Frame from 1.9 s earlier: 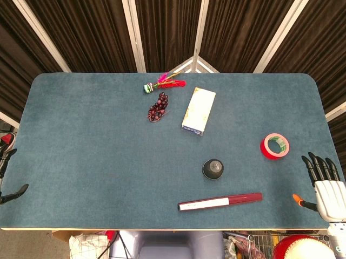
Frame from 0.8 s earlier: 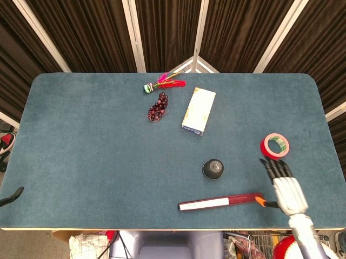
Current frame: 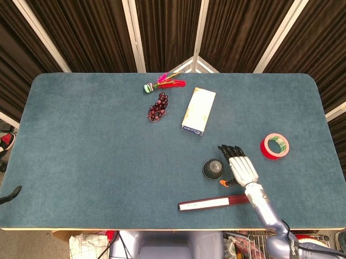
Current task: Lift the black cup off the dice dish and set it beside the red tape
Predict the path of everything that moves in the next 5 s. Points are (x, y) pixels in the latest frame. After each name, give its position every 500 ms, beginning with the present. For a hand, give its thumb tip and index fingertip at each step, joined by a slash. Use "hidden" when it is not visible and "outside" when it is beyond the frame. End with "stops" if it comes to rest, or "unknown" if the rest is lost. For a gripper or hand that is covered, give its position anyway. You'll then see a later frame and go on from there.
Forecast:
black dice cup: (214, 168) (214, 168) (214, 168) (213, 168) (213, 167) (211, 166) (201, 165) (188, 159) (202, 151) (210, 148) (199, 152)
black dish with white dice: (212, 170) (212, 170) (212, 170) (212, 170) (212, 169) (210, 167) (199, 166) (181, 160) (199, 152) (208, 148) (191, 153)
right robot hand: (221, 181)/(218, 147) (216, 181)/(214, 147) (212, 181)/(210, 147) (209, 180)/(207, 146) (208, 179)/(206, 149) (206, 178)/(204, 155) (195, 178)/(194, 155) (181, 171)/(180, 149) (196, 164)/(195, 141) (206, 160)/(202, 138) (190, 165)/(190, 142)

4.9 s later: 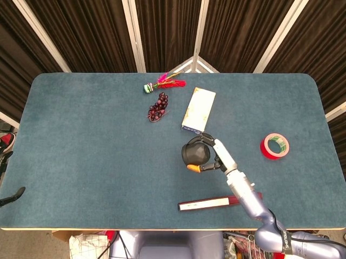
black dice cup: (197, 154) (208, 146) (221, 146) (218, 159) (215, 165) (213, 165) (213, 165) (210, 161) (219, 160) (227, 162) (232, 163)
black dish with white dice: (188, 155) (204, 146) (221, 147) (217, 160) (214, 166) (212, 166) (211, 167) (209, 162) (219, 162) (226, 164) (231, 164)
right robot hand: (188, 166)/(188, 144) (198, 158)/(201, 134) (219, 158)/(214, 137) (215, 171)/(210, 150) (212, 177)/(206, 150) (211, 177)/(204, 146) (211, 176)/(206, 149) (209, 172)/(206, 148) (219, 170)/(216, 147) (228, 172)/(224, 150) (234, 173)/(229, 151)

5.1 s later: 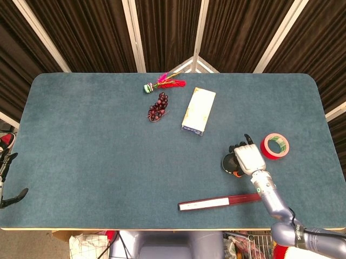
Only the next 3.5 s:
black dice cup: (233, 162) (233, 160) (221, 166) (236, 153) (249, 155) stops
black dish with white dice: (232, 164) (232, 162) (220, 171) stops
right robot hand: (234, 173)/(230, 151) (234, 170)/(230, 149) (219, 175)/(218, 155) (236, 164)/(234, 142) (249, 165)/(248, 144) (252, 170)/(248, 142) (250, 172)/(249, 135) (292, 199)/(302, 160)

